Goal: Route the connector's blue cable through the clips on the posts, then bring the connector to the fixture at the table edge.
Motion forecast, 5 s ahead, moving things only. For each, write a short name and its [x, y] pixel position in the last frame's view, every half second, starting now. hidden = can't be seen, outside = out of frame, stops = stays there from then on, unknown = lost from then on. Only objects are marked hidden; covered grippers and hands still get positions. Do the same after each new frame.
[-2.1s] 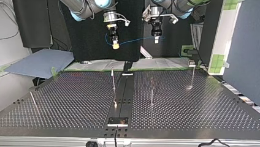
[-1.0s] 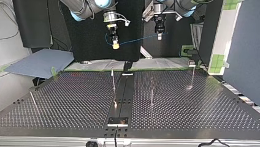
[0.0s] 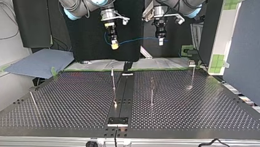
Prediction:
blue cable with connector: [133, 40] [131, 49] [130, 55] [129, 61] [129, 67] [130, 71] [132, 73] [132, 73] [130, 76] [128, 77] [126, 81]
robot's left gripper: [161, 45] [163, 49] [165, 55] [166, 64] [167, 73] [169, 80] [171, 83] [170, 87] [169, 89] [171, 90] [170, 94]
robot's right gripper: [115, 46] [111, 56] [107, 60] [103, 67] [101, 71] [102, 72] [102, 73] [102, 75] [99, 77] [94, 79] [90, 83]

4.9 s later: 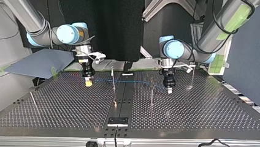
robot's left gripper: [170, 93] [168, 95] [168, 93] [170, 88] [165, 86] [161, 81] [159, 77] [162, 75] [158, 75] stops

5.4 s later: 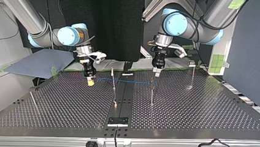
robot's left gripper: [156, 74] [155, 72] [147, 74] [137, 71] [137, 76] [138, 81] [136, 83] [140, 86] stops

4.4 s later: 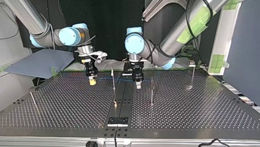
blue cable with connector: [126, 80] [126, 80] [126, 76] [126, 72] [126, 68] [126, 65] [127, 63] [125, 62] [124, 63] stops
robot's left gripper: [139, 86] [139, 87] [137, 81] [136, 77] [135, 72] [133, 68] [130, 65] [129, 63] [130, 63] [128, 65] [127, 65]
robot's right gripper: [94, 81] [94, 81] [94, 79] [95, 75] [95, 69] [95, 66] [97, 62] [94, 63] [91, 64] stops

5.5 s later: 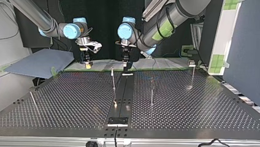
blue cable with connector: [121, 65] [120, 66] [119, 67] [119, 68] [119, 70] [118, 71] [117, 72] [117, 74] stops
robot's left gripper: [125, 66] [124, 65] [122, 67] [122, 68] [123, 70] [122, 71] [120, 73] [119, 76] [122, 78] [121, 76] [118, 73]
robot's right gripper: [89, 66] [87, 67] [85, 68] [85, 69] [85, 70] [85, 70] [84, 71] [83, 72] stops

